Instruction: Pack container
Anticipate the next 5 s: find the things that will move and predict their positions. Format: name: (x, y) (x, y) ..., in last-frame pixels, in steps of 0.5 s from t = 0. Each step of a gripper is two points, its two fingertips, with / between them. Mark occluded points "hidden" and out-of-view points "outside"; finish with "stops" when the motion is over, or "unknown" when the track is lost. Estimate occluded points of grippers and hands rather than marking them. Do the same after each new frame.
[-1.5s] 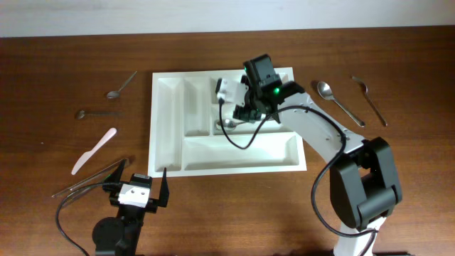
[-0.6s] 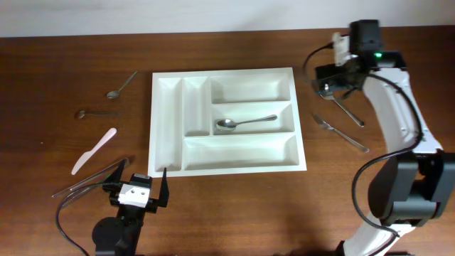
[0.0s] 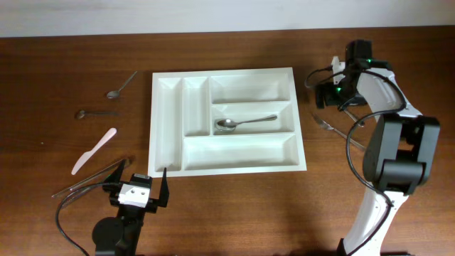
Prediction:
large metal spoon: (340, 103) (340, 103) (340, 103) (339, 104) (339, 105) (338, 104) (336, 102) (335, 101) (335, 86) (317, 85) (287, 87)
robot's right gripper: (318, 103)/(348, 101) (328, 104)/(357, 103) (331, 109)/(355, 109) (334, 112)/(349, 112) (334, 107)/(348, 107) (336, 106)/(338, 106) (336, 105)/(336, 105) (333, 103)/(333, 103) (335, 88)/(336, 88) (308, 85)/(308, 85) (284, 90)/(284, 90)

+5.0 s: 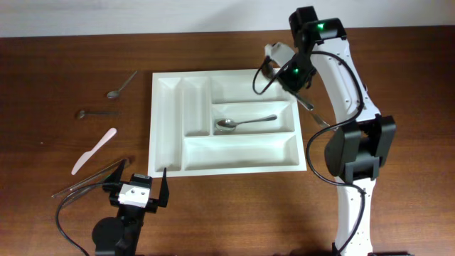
large metal spoon: (287, 87) (270, 103) (254, 120) (249, 118) (249, 116) (250, 122) stops
robot's right gripper: (284, 90)/(284, 90) (261, 108)/(261, 108) (251, 124)/(251, 124) (247, 117)/(247, 117) (252, 113)/(252, 113) (252, 120)/(251, 103) (253, 113)/(254, 88) (267, 85)/(282, 56) (286, 78)/(308, 57) (324, 57)/(357, 49) (335, 62)/(368, 61)

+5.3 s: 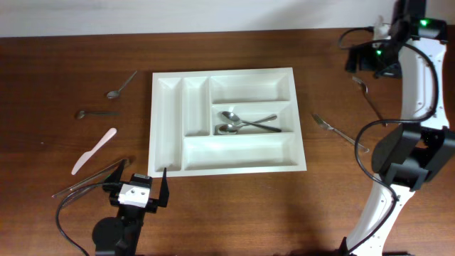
metal fork: (370, 100) (370, 100) (369, 100) (368, 100) (366, 100) (364, 99) (358, 95) (354, 85) (318, 77) (271, 74) (255, 65)
robot's right gripper: (349, 67)/(382, 71) (361, 86)/(392, 93) (355, 94)/(380, 99) (354, 101)/(374, 105) (363, 105)/(363, 105) (363, 105)/(363, 105) (364, 103)/(364, 103) (352, 91)/(352, 91) (317, 76)/(317, 76) (268, 79)/(268, 79) (255, 66)/(255, 66)

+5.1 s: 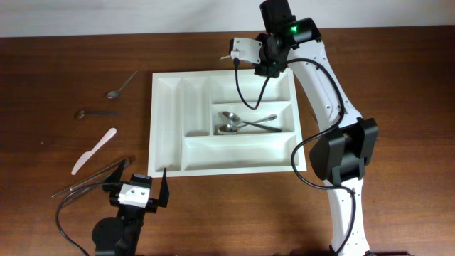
metal fork: (253, 63) (249, 75) (248, 87) (248, 90) stops
robot's right gripper: (254, 64)/(254, 64) (248, 79)/(248, 79) (246, 89)/(246, 79) (244, 93)/(246, 74) (255, 71)/(271, 41) (309, 81)/(338, 69) (317, 121)/(344, 119) (318, 132)/(345, 132) (329, 134)/(354, 135) (334, 142)/(345, 143) (338, 144)/(338, 144)

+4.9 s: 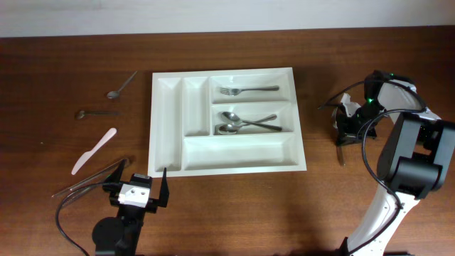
metal fork: (339, 135) (340, 125) (337, 90) (285, 77) (264, 54) (259, 57) (251, 66) (243, 78) (242, 93) (247, 97) (247, 97)
robot's right gripper: (338, 144)/(338, 144) (340, 133)/(340, 133) (336, 94)/(336, 94) (286, 84)/(286, 84) (269, 56)/(269, 56) (266, 62)/(266, 62) (265, 67)/(265, 67) (252, 83)/(252, 83) (250, 98)/(255, 90) (246, 100)/(260, 74) (243, 83)/(259, 55)

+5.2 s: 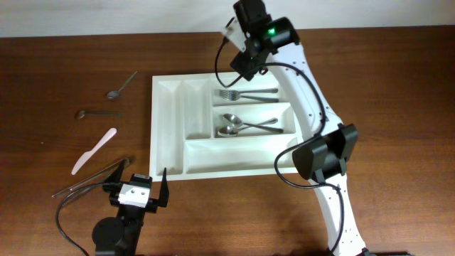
robot's left gripper: (125, 162)/(164, 169) (125, 162)/(164, 169) (125, 162)/(164, 169) (125, 162)/(164, 169) (125, 162)/(164, 169) (125, 162)/(164, 169) (116, 156)/(157, 160) (52, 152)/(104, 139) (98, 138)/(143, 138) (69, 165)/(102, 137) (104, 155)/(136, 134)
robot's right gripper: (243, 68)/(264, 41) (292, 61)/(326, 46) (321, 56)/(357, 50) stops

